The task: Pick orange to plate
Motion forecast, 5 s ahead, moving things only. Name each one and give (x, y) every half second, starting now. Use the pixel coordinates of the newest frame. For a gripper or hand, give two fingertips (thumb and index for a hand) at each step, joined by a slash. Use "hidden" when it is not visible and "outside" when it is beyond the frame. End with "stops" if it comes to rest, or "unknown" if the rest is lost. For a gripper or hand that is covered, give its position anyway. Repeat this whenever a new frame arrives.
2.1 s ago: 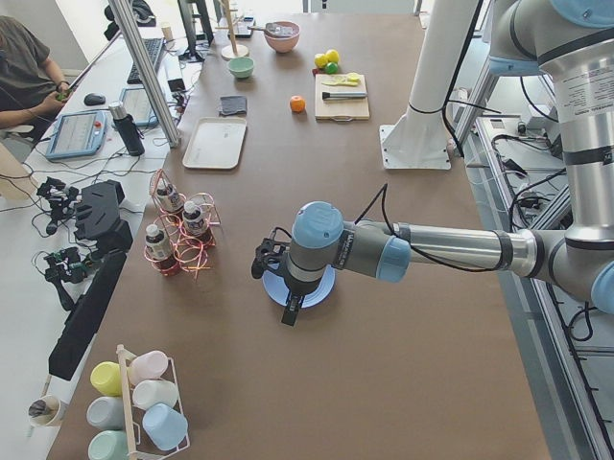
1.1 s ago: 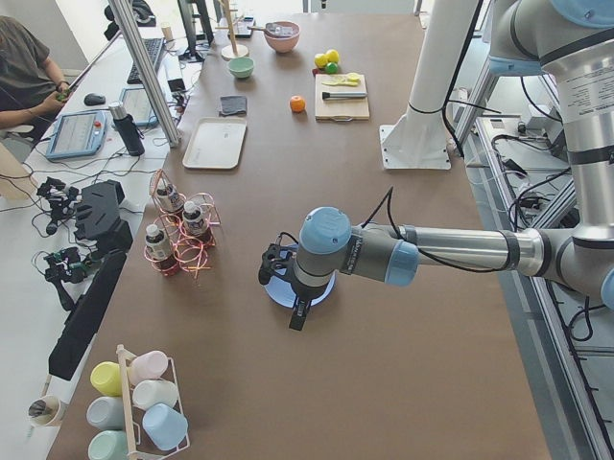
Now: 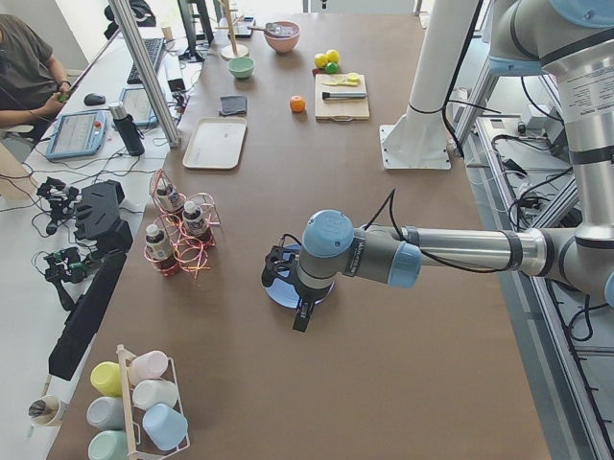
blue plate: (298, 277) (298, 277) (298, 277) (298, 277) (298, 276) (298, 276) (300, 275) (302, 273) (304, 242) (304, 196) (304, 151)
left gripper: (296, 330)/(303, 332) (296, 331)/(304, 333) (293, 327)/(301, 329) (292, 324)/(299, 326) (290, 322)/(297, 324) (289, 320)/(296, 322) (291, 319)/(298, 320) (294, 317)/(301, 318) (298, 279)/(305, 280) (305, 224)/(311, 225) (311, 169)/(317, 170)
seated person's left hand: (59, 95)/(64, 103) (58, 97)/(61, 107) (21, 122)/(24, 129) (22, 112)/(26, 119) (33, 94)/(37, 101) (44, 75)/(48, 83) (52, 65)/(57, 74) (59, 58)/(64, 66) (55, 71)/(61, 80) (55, 77)/(62, 87) (56, 83)/(62, 93)

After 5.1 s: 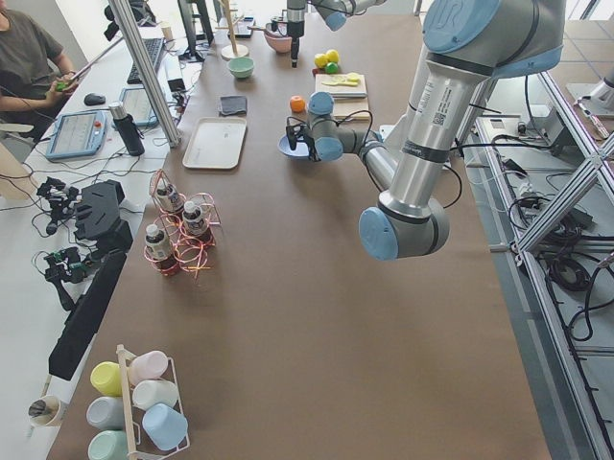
orange: (297, 103) (297, 103) (297, 103) hidden hidden hidden hidden (320, 137) stops
left gripper: (312, 160)/(318, 161) (316, 158)/(322, 159) (321, 156)/(327, 157) (317, 160)/(323, 161) (306, 168)/(311, 169) (294, 176)/(300, 177) (291, 179)/(297, 180) (287, 182)/(293, 183) (281, 181)/(287, 182) (276, 217)/(282, 218) (270, 265)/(277, 266)
right gripper: (294, 67)/(295, 62) (295, 83)/(296, 77) (297, 100)/(298, 93) (301, 110)/(301, 103) (305, 115)/(305, 108) (309, 120)/(309, 114) (315, 130)/(315, 123) (319, 138)/(320, 130) (315, 129)/(316, 123) (312, 96)/(313, 91) (309, 56)/(309, 51)

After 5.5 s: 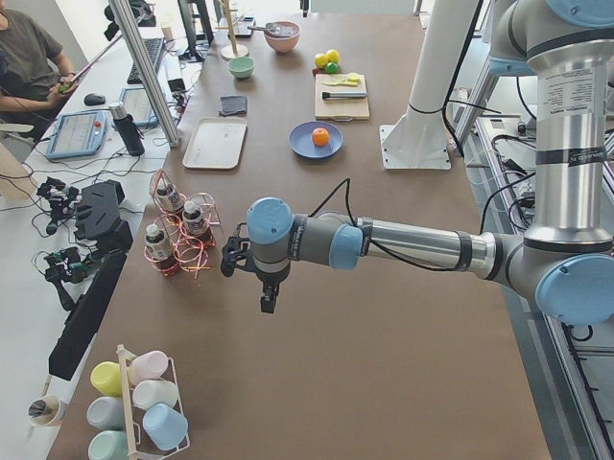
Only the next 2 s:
left gripper: (264, 311)/(272, 312) (269, 325)/(277, 326) (275, 338)/(283, 340) (280, 348)/(288, 350) (283, 350)/(291, 351)

